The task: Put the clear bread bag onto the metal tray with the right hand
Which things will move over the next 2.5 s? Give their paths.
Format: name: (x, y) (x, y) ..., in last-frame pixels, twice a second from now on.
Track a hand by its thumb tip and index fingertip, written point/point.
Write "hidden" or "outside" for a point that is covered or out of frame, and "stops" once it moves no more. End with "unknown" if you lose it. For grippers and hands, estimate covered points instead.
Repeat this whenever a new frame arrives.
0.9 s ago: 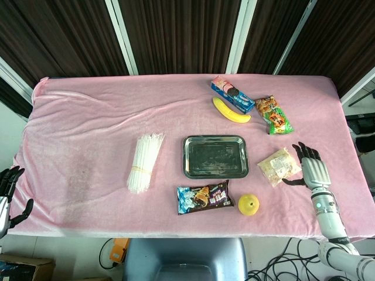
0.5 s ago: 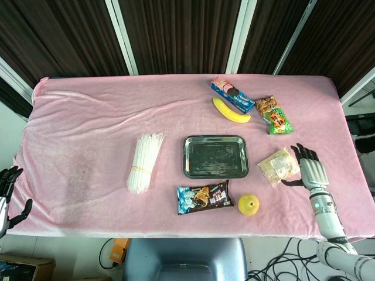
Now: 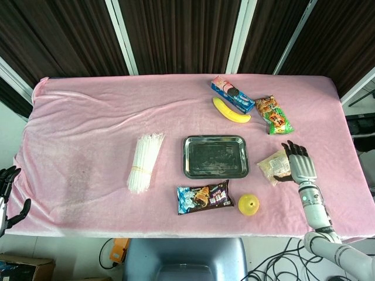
clear bread bag: (279, 167) (278, 166) (275, 155) (240, 142) (223, 145) (223, 145)
right robot hand: (274, 176)/(282, 143) (276, 172)/(281, 152) (272, 162)/(277, 145) (239, 149)/(242, 121) (250, 158)/(258, 119) (293, 173)/(313, 136)

